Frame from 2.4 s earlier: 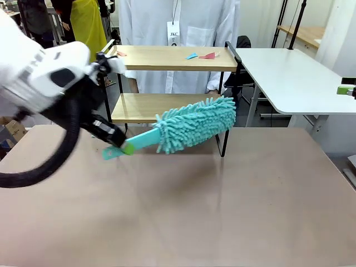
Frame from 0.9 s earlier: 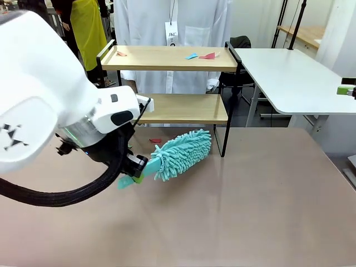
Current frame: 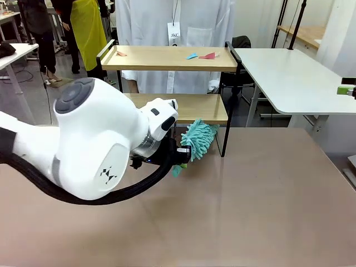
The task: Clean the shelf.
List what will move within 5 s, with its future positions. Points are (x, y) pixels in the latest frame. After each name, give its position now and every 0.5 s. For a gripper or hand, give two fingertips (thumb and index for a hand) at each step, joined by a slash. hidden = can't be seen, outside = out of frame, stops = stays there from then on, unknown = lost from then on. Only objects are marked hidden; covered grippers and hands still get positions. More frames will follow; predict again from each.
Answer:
teal microfiber duster: (196, 144) (195, 139) (199, 143) (202, 148) (200, 148) (183, 145) (157, 143) (132, 142) (124, 140) (129, 140) (136, 141)
robot's left gripper: (185, 166)/(181, 166) (182, 155)/(178, 156) (196, 163)/(192, 164) (195, 176)/(191, 177) (201, 178)/(197, 178) (172, 168)/(168, 169) (149, 165)/(145, 165) (125, 166)/(121, 166) (111, 159)/(107, 158) (113, 159)/(108, 159) (127, 154)/(122, 153)

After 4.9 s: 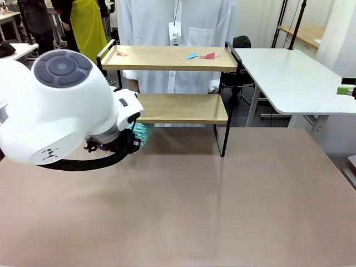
teal microfiber duster: (132, 140) (152, 144) (163, 150) (145, 162) (87, 181) (69, 185) stops
hand on the left: (141, 105)/(139, 112) (142, 105)/(140, 112) (142, 105)/(140, 112) (142, 105)/(140, 112) (141, 105)/(139, 112) (141, 105)/(139, 112) (147, 92)/(145, 99) (156, 76)/(152, 81) (164, 40)/(160, 48) (170, 31)/(165, 44) (172, 34)/(165, 48)
robot's left gripper: (124, 154)/(119, 153) (130, 154)/(126, 153) (125, 161)/(122, 160) (90, 167)/(88, 165) (4, 170)/(3, 168) outside stops

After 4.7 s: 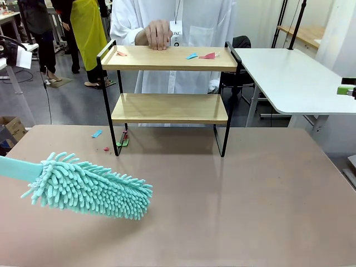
teal microfiber duster: (68, 185) (68, 185) (68, 185) (76, 183) (131, 156) (202, 102) (232, 39) (228, 14) (222, 6) (224, 8) (231, 22)
hand on the left: (171, 34)/(165, 48) (172, 34)/(165, 48) (173, 34)/(165, 48) (173, 34)/(165, 48) (171, 34)/(165, 48) (170, 31)/(166, 43) (165, 60)/(161, 69) (153, 97)/(149, 106) (142, 103)/(139, 111) stops
robot's left gripper: outside outside outside outside (45, 153)/(45, 152) (125, 109)/(124, 110) (186, 41)/(180, 45) (206, 13)/(199, 16) (209, 11)/(202, 14) (224, 9)/(216, 11) (238, 28)/(231, 29)

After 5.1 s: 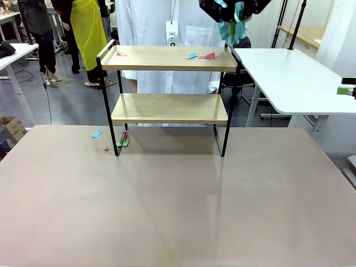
teal microfiber duster: (233, 25) (236, 35) (233, 48) (231, 52) (217, 53) (187, 53) (155, 55) (123, 48) (98, 38) (100, 30) (96, 18)
blue paper scrap: (192, 56) (192, 56) (192, 56) (192, 56) (185, 57) (169, 59) (143, 61) (117, 85) (99, 114) (112, 137) (112, 137)
large red paper scrap: (207, 56) (207, 56) (207, 56) (207, 56) (197, 56) (174, 57) (144, 59) (117, 67) (98, 88) (105, 151) (105, 151)
orange paper scrap: (121, 54) (121, 54) (121, 54) (121, 54) (121, 54) (121, 54) (121, 54) (116, 83) (111, 120) (113, 157) (113, 157)
robot's left gripper: (242, 31)/(235, 32) (248, 44)/(242, 45) (244, 58)/(238, 59) (242, 63)/(236, 63) (227, 63)/(221, 63) (194, 64)/(188, 63) (160, 68)/(155, 67) (112, 70)/(106, 69) (95, 40)/(88, 37) (98, 37)/(92, 35) (97, 30)/(90, 27)

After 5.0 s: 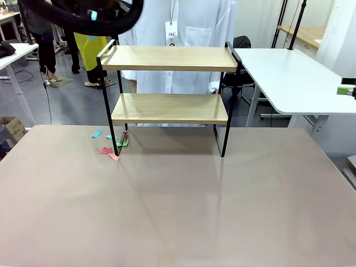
teal microfiber duster: (96, 18) (92, 8) (141, 15) (174, 59) (172, 101) (153, 127) (135, 152) (135, 152) (136, 151) (145, 146) (167, 147)
robot's left gripper: (97, 30)/(90, 27) (68, 27)/(61, 24) (89, 31)/(84, 28) (112, 67)/(110, 64) (97, 112)/(97, 108) (68, 122)/(70, 118) (68, 124)/(70, 120) (68, 123)/(70, 119) (67, 123)/(70, 119) (72, 127)/(74, 123) (94, 139)/(95, 135)
robot's right gripper: (342, 82)/(338, 90) (342, 82)/(338, 90) (342, 82)/(338, 90) (342, 82)/(338, 90) (342, 82)/(338, 90) (342, 82)/(338, 90) (342, 82)/(338, 90) (342, 82)/(338, 90) (341, 82)/(338, 90) (313, 71)/(323, 77) (279, 83)/(295, 89)

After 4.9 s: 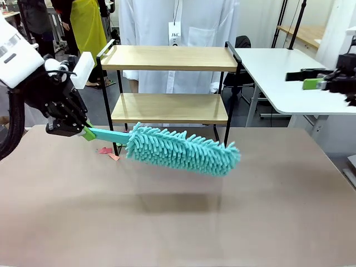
teal microfiber duster: (166, 147) (172, 144) (174, 140) (172, 141) stops
robot's left gripper: (92, 138)/(94, 134) (97, 142)/(98, 138) stops
robot's right gripper: (287, 78)/(304, 84) (256, 98)/(263, 111) (253, 102)/(257, 117) (250, 127)/(258, 144) (243, 135)/(254, 151) (228, 132)/(238, 148) (217, 139)/(227, 154) (207, 139)/(217, 153) (202, 140)/(210, 151) (204, 143)/(207, 147) (205, 144)/(207, 147)

